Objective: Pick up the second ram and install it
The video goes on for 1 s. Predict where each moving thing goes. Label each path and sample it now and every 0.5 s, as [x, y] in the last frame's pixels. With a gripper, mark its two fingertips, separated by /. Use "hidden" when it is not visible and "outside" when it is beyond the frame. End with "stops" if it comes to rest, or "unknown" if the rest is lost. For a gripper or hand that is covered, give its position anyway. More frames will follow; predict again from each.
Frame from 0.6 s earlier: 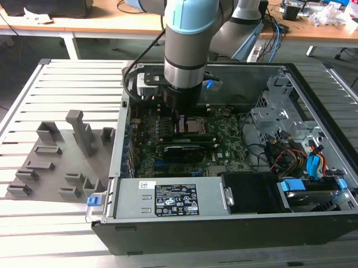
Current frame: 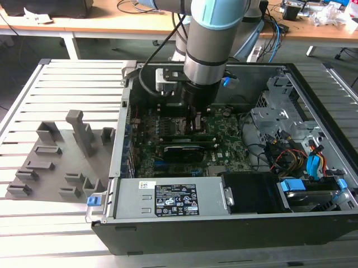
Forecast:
gripper: [187, 137]/[187, 137] [189, 128]/[189, 129] [190, 122]/[190, 122]

